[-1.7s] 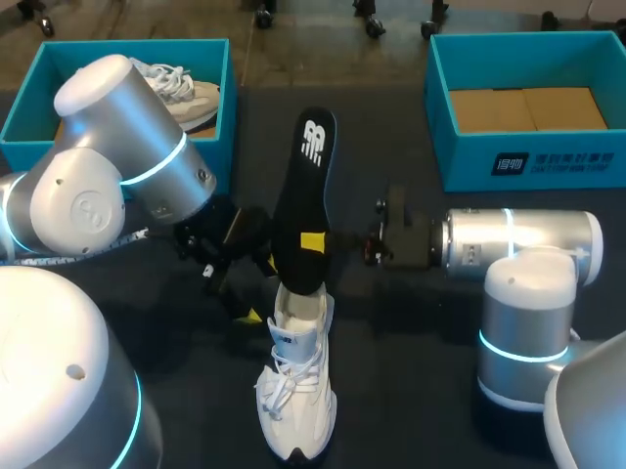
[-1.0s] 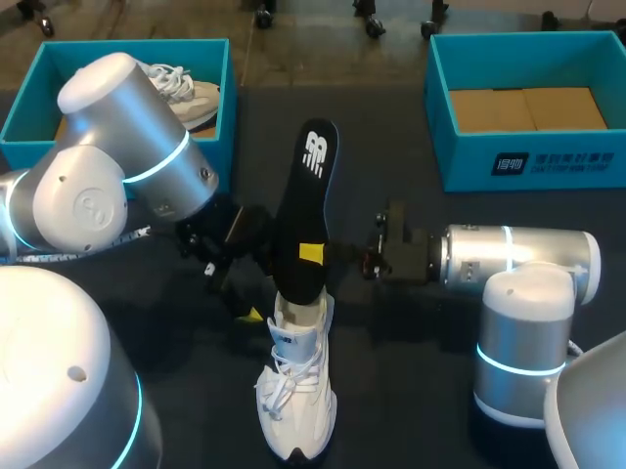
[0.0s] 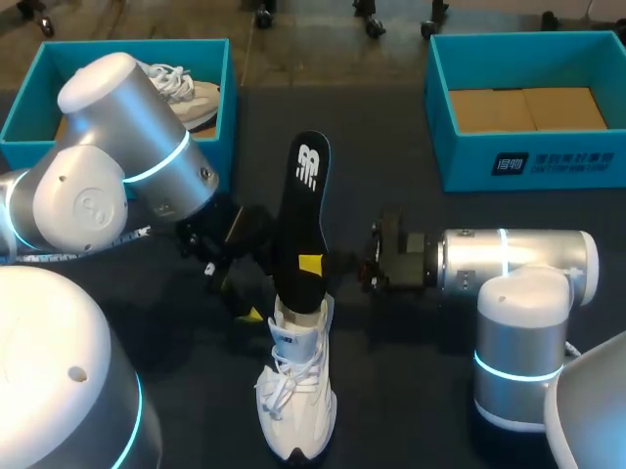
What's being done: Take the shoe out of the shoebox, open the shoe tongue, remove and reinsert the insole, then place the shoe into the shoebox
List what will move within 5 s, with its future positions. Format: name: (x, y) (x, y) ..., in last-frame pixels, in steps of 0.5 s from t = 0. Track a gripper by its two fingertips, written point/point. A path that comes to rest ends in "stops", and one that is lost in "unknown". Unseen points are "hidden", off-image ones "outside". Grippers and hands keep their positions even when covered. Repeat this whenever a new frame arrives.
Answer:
black insole: (302, 227) (301, 240) (299, 254) (297, 264) (294, 270) (294, 271) (298, 269) (301, 269) (301, 269) (300, 275) (299, 284)
robot's right gripper: (300, 262)/(300, 261) (297, 274)/(298, 273) (298, 288)/(299, 287) (296, 304)/(297, 303) (294, 313)/(295, 312) (289, 308)/(291, 307) (288, 297)/(291, 294) (287, 276)/(291, 272) (287, 274)/(291, 269) (291, 277)/(292, 276) (289, 294)/(290, 293)

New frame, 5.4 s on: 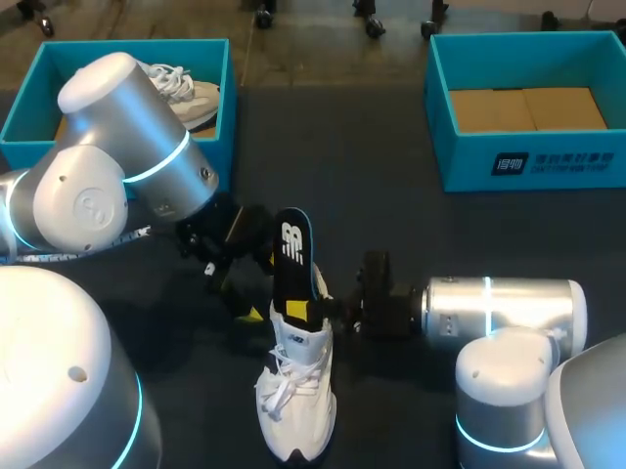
black insole: (296, 297) (295, 298) (296, 300) (297, 303) (297, 310) (297, 316) (297, 324) (297, 333) (297, 342) (301, 342) (301, 354)
robot's right gripper: (287, 309)/(288, 309) (283, 306)/(288, 300) (286, 284)/(290, 280) (292, 286)/(292, 286) (287, 309)/(288, 309) (283, 303)/(287, 295) (288, 282)/(289, 280) (288, 302)/(288, 302) (284, 306)/(288, 303) (287, 287)/(291, 285) (291, 295)/(292, 295)

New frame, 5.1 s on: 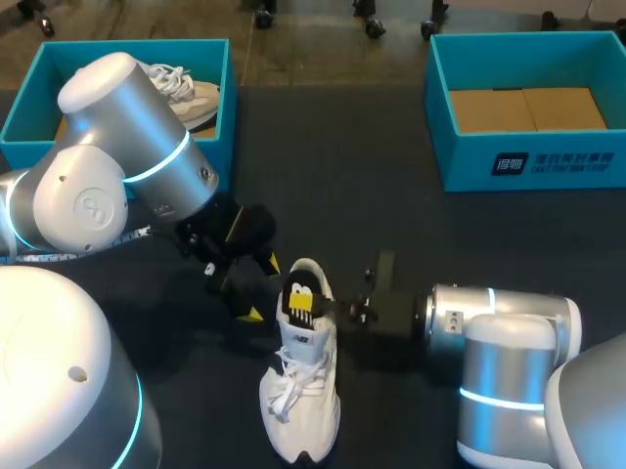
robot's left gripper: (272, 277)/(258, 319) (272, 277)/(258, 319) (272, 277)/(258, 319) (272, 277)/(258, 319) (272, 277)/(258, 319) (272, 277)/(258, 319) (272, 277)/(258, 319) (235, 242)/(217, 282) (176, 187)/(139, 223) (169, 168)/(129, 202) (141, 125)/(98, 155)
robot's right gripper: (290, 300)/(291, 300) (286, 303)/(290, 301) (293, 285)/(295, 285) (289, 304)/(290, 304) (287, 295)/(302, 292) (295, 270)/(316, 263) (316, 240)/(341, 237) (339, 218)/(363, 224) (350, 209)/(351, 209) (334, 200)/(334, 200) (310, 219)/(310, 219)

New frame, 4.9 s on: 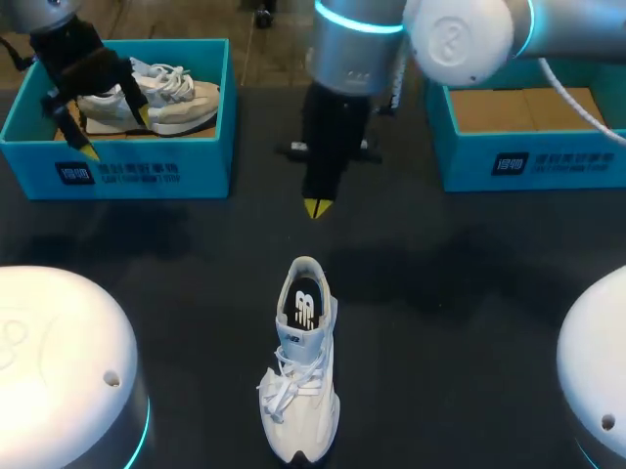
robot's right gripper: (314, 212)/(314, 212) (311, 218)/(311, 218) (296, 268)/(296, 268) (303, 271)/(303, 271) (288, 277)/(288, 277) (295, 297)/(295, 297) (311, 308)/(311, 308) (316, 310)/(316, 310) (317, 300)/(317, 300) (315, 313)/(315, 313) (323, 291)/(323, 291)

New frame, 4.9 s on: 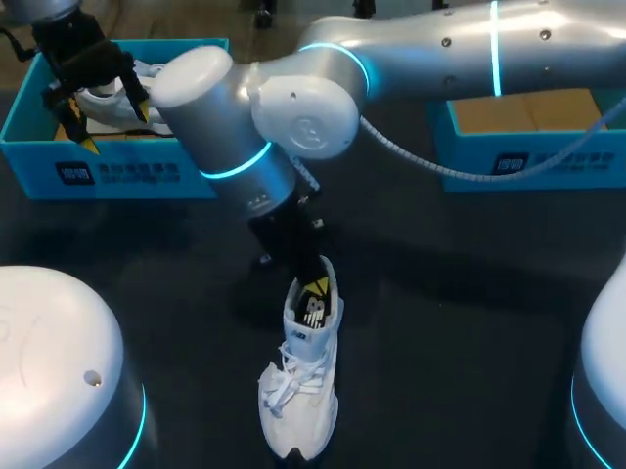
robot's right gripper: (322, 293)/(322, 293) (323, 304)/(323, 304) (316, 305)/(316, 305) (320, 314)/(320, 314) (309, 318)/(309, 318) (302, 305)/(302, 305) (296, 309)/(296, 309) (291, 314)/(291, 314) (290, 296)/(290, 296) (290, 314)/(290, 314) (272, 331)/(301, 323)

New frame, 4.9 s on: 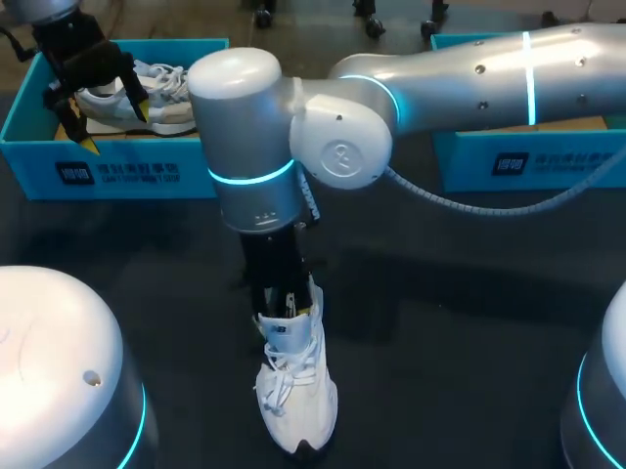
robot's right gripper: (275, 329)/(297, 323) (271, 325)/(323, 304) (272, 338)/(325, 318) (270, 333)/(325, 313) (258, 353)/(318, 342) (259, 362)/(318, 352) (288, 357)/(300, 355) (302, 342)/(313, 340) (300, 319)/(311, 316) (296, 310)/(305, 306) (297, 294)/(308, 287)

